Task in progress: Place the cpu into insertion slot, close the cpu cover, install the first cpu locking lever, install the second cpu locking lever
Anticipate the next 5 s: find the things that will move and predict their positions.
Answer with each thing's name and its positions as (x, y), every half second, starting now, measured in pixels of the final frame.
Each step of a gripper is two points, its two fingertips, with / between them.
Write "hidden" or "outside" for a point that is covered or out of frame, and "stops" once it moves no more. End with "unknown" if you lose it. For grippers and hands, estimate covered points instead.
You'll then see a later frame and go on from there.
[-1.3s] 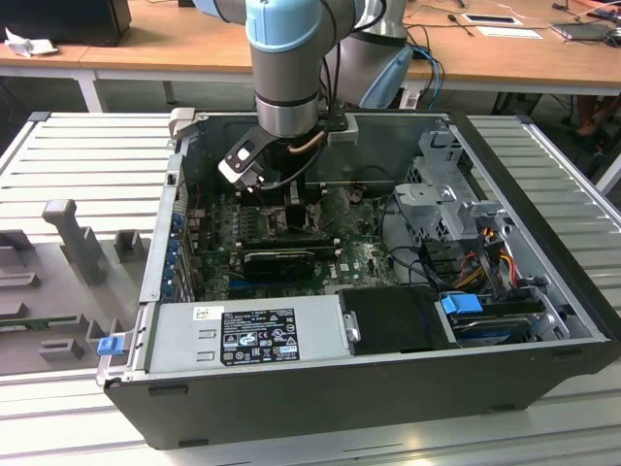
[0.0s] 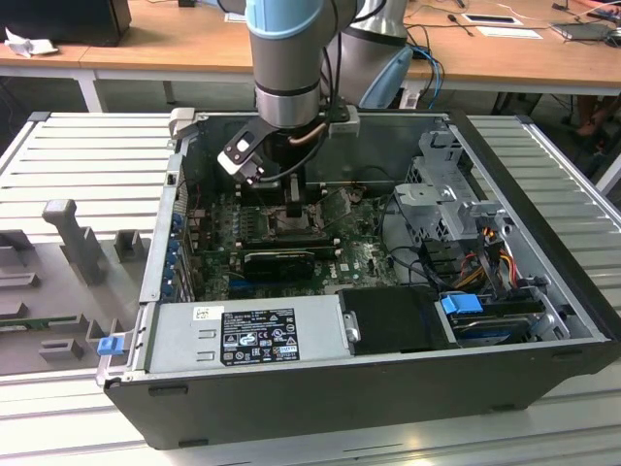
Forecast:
gripper: (295, 217)/(295, 217) (295, 216)/(295, 215) (296, 216)/(296, 215) (306, 215)/(306, 215) (306, 211)/(306, 210) (307, 203)/(307, 203) (309, 193)/(309, 193) (311, 189)/(311, 189) (321, 189)/(321, 189) (332, 189)/(332, 188) (342, 189)/(342, 188)

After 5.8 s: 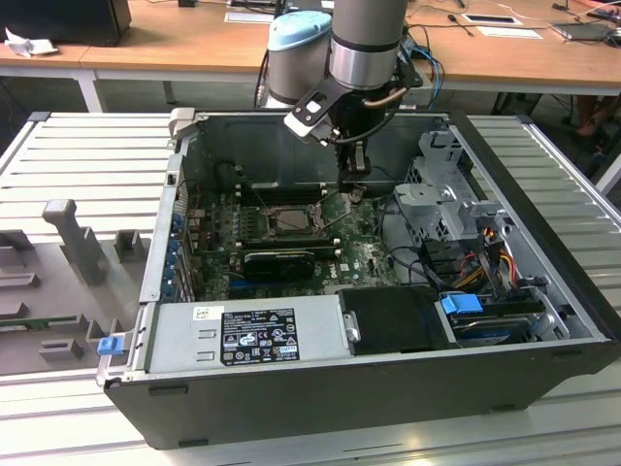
gripper: (345, 192)/(345, 192) (349, 195)/(349, 195) (351, 197)/(350, 197) (353, 198)/(353, 197) (359, 198)/(358, 198) (361, 199)/(361, 198) (362, 202)/(362, 201) (357, 203)/(357, 202) (351, 202)/(351, 202) (345, 203)/(345, 202) (340, 203)/(340, 202)

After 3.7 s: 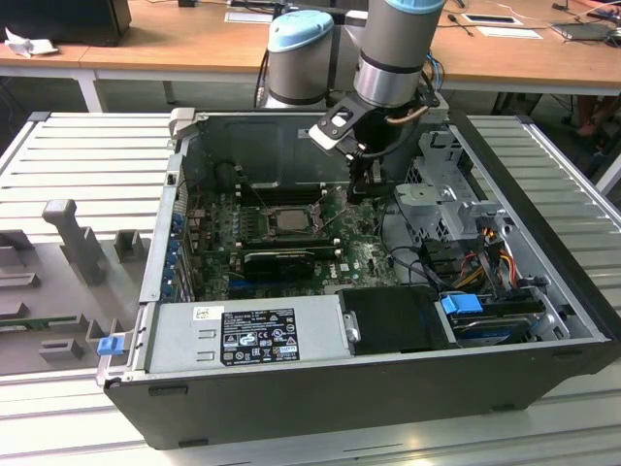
metal cpu cover frame: (331, 208) (327, 207) (324, 205) (320, 204) (317, 204) (311, 205) (303, 207) (297, 212) (295, 216) stops
gripper: (354, 202)/(354, 202) (348, 202)/(348, 202) (343, 203)/(343, 202) (339, 203)/(339, 202) (335, 203)/(335, 203) (330, 203)/(330, 203) (319, 205)/(319, 204) (309, 209)/(309, 209) (304, 212)/(304, 211) (297, 212)/(297, 212) (295, 212)/(295, 212)

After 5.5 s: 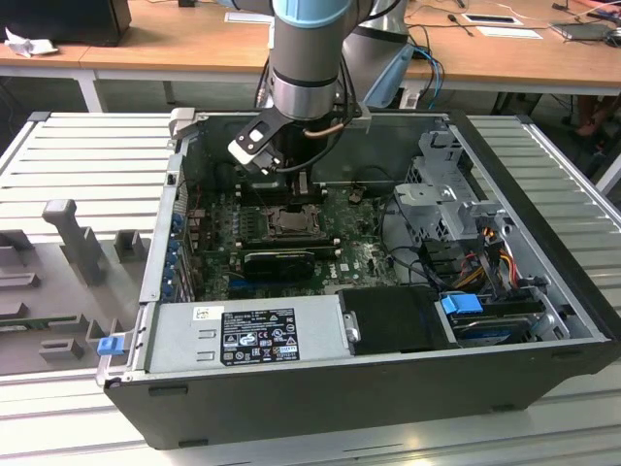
gripper: (294, 212)/(293, 212) (293, 210)/(293, 210) (294, 207)/(294, 206) (294, 202)/(294, 201) (294, 196)/(294, 195) (295, 191)/(295, 191) stops

